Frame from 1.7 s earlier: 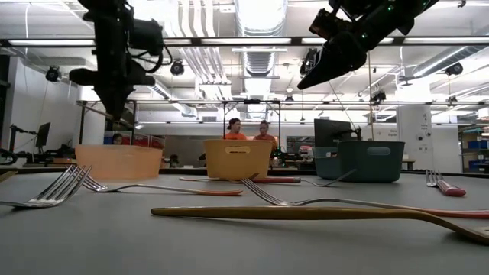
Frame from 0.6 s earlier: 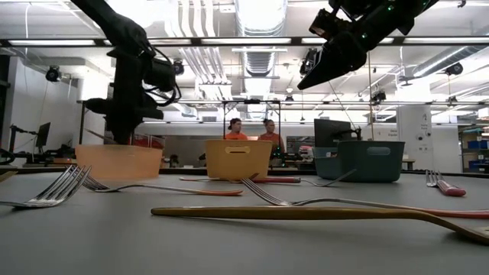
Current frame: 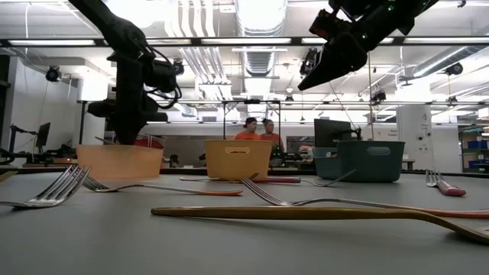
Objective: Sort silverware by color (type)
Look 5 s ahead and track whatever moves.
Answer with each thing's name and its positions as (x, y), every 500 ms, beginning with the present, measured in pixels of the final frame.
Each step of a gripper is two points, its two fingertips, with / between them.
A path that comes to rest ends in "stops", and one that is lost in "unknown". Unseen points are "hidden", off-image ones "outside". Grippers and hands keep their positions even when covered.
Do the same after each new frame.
gold fork: (124, 149) (124, 149) (119, 152) (118, 155) (118, 155) (120, 160) stops
robot's left gripper: (127, 149)/(127, 149) (125, 149)/(126, 150) (121, 153)/(121, 153) (120, 156)/(120, 156) (120, 156)/(121, 156) (119, 156)/(122, 157) (122, 146)/(126, 147) (168, 82)/(171, 81) (179, 57)/(180, 56) (195, 46)/(195, 46) (196, 49)/(196, 51)
robot's right gripper: (300, 89)/(298, 90) (300, 89)/(298, 90) (300, 89)/(298, 90) (300, 89)/(298, 90) (300, 89)/(298, 90) (300, 89)/(298, 90) (300, 90)/(299, 91) (300, 91)/(301, 94) (302, 80)/(304, 88) (304, 86)/(309, 95) (336, 123)/(344, 130)

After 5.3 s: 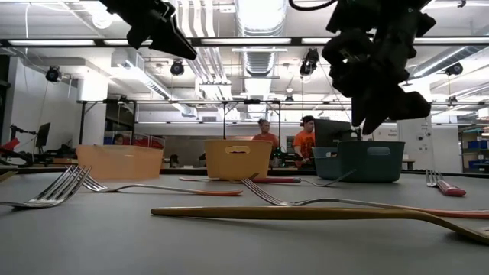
orange-handled fork: (373, 203) (373, 203) (373, 203) (373, 203) (373, 203) (373, 203) (373, 203) (373, 203) (373, 203) (367, 203) (344, 148)
robot's left gripper: (194, 55)/(194, 57) (193, 58)/(193, 59) (193, 59)/(193, 60) (181, 67)/(181, 68) (177, 51)/(177, 51) (180, 58)/(179, 57) (180, 56)/(180, 56) (180, 56)/(180, 56) (179, 58)/(179, 58) (179, 58)/(179, 58) (182, 54)/(182, 54)
robot's right gripper: (359, 127)/(366, 133) (382, 110)/(388, 119) (315, 73)/(318, 85) (291, 89)/(293, 97) (326, 89)/(321, 96) (311, 75)/(310, 84) (309, 111)/(306, 120) (344, 135)/(337, 140) (390, 210)/(376, 202) (371, 210)/(370, 209) (345, 145)/(345, 145)

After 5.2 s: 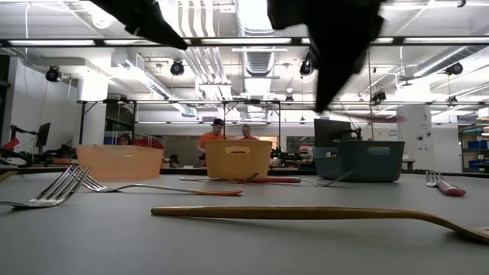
orange-handled fork: (332, 112) (266, 88) (255, 97) (234, 104) (237, 120) (240, 136) hidden hidden hidden hidden hidden
robot's left gripper: (186, 48)/(186, 47) (183, 44)/(183, 44) (179, 45)/(180, 46) (174, 45)/(176, 45) (168, 44)/(169, 44) stops
robot's right gripper: (316, 109)/(316, 109) (266, 89)/(266, 89) (257, 97)/(257, 98) (232, 102)/(233, 103) (242, 125)/(242, 125) (241, 140)/(242, 141) (244, 142)/(244, 142) (242, 152)/(242, 153) (245, 159)/(246, 159) (244, 161)/(244, 161) (243, 170)/(244, 170)

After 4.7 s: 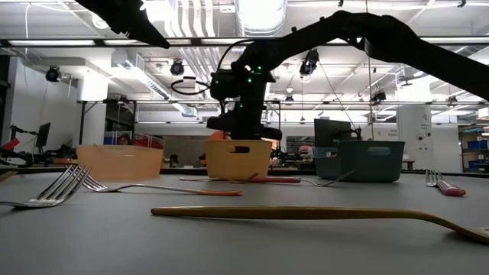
robot's left gripper: (167, 46)/(168, 47) (167, 46)/(168, 47) (167, 46)/(168, 47) (167, 46)/(168, 47) (168, 47)/(169, 47) (174, 53)/(175, 51) (176, 64)/(177, 62) (182, 69)/(183, 67) (192, 48)/(193, 48) (199, 51)/(200, 53) (199, 58)/(200, 60)
robot's right gripper: (243, 166)/(243, 166) (242, 170)/(243, 170) (242, 170)/(244, 170) (236, 158)/(244, 159) (230, 98)/(234, 99) (235, 58)/(236, 60) (268, 69)/(268, 71) (314, 118)/(314, 119) (348, 139)/(349, 139) (397, 148)/(399, 147) (447, 153)/(451, 152)

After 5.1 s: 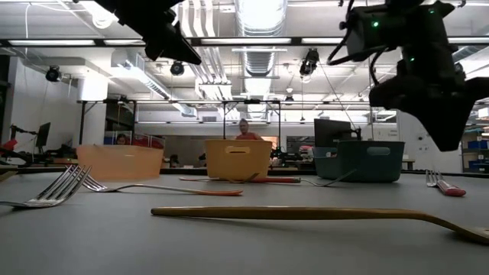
red-handled fork: (445, 186) (445, 186) (445, 186) (445, 186) (447, 185) (444, 170) (411, 123) (358, 79) (348, 93) (337, 106) (332, 118)
robot's right gripper: (451, 149)/(455, 149) (439, 151)/(456, 150) (434, 169)/(455, 167) (435, 190)/(457, 190) (439, 191)/(445, 191) (433, 178)/(435, 178) (376, 121)/(378, 122) (337, 86)/(339, 87) (322, 94)/(323, 94) (313, 96)/(314, 97) (327, 118)/(328, 118)

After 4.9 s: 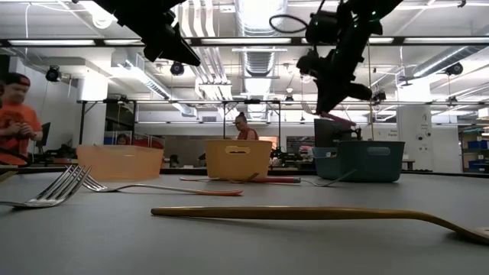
red-handled fork: (329, 116) (345, 124) (357, 131) (357, 137) (356, 144) (354, 153) (354, 154) hidden hidden hidden hidden
robot's right gripper: (320, 116)/(322, 117) (341, 125)/(341, 125) (352, 135)/(353, 135) (352, 140)/(353, 140) (353, 150)/(354, 150) (346, 158)/(347, 158) (349, 161)/(350, 161) (351, 172)/(352, 172) (347, 173)/(348, 173) (346, 173)/(349, 173) (343, 169)/(349, 169)

